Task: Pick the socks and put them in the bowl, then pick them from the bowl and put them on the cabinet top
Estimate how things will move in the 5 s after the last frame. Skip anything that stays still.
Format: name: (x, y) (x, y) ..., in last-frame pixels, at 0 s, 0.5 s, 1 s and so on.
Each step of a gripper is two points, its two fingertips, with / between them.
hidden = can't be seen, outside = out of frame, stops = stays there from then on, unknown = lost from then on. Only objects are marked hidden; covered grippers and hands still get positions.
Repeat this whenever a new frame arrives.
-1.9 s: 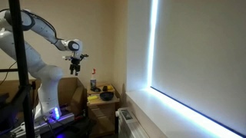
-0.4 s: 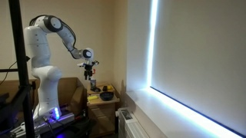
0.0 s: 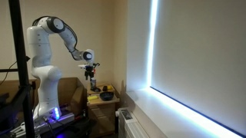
gripper: (91, 81)/(87, 80) (95, 83)/(90, 81) (95, 82)/(90, 80) (96, 84)/(90, 83) (100, 86)/(93, 86) (100, 86)/(94, 86) (100, 89)/(94, 89) (99, 90)/(95, 90) (98, 90)/(97, 90) stops

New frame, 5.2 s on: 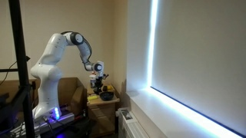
dark socks: (98, 91) (99, 92) (100, 91) (101, 90) (103, 93) (105, 95) stops
gripper: (99, 91)/(98, 91) (99, 92)/(99, 92) (104, 89)/(104, 89) (102, 91)/(102, 90) (106, 97)/(106, 96) (108, 95)/(108, 94) (107, 96)/(106, 94) (109, 91)/(108, 88) (107, 85)/(105, 82) (106, 89)/(103, 86) (108, 96)/(105, 94)

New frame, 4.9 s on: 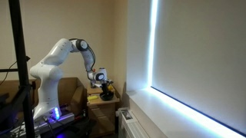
dark socks: (106, 95) (106, 95) (106, 95) (106, 95) (105, 94) (103, 85) (101, 76) (98, 77) (96, 80) (95, 84) (94, 86)
gripper: (108, 96)/(104, 93) (107, 96)/(104, 94) (107, 97)/(104, 95) (106, 98)/(105, 97) (106, 97)/(106, 97) (108, 87)/(107, 87) (101, 75)/(100, 75) (100, 76)/(99, 76) (95, 82)/(95, 81) (95, 84)/(94, 83) (94, 86)/(93, 86)

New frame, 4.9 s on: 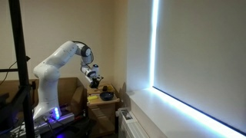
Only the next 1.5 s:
gripper: (94, 86)/(93, 86) (95, 88)/(94, 87) (95, 89)/(94, 87) (98, 89)/(95, 85)

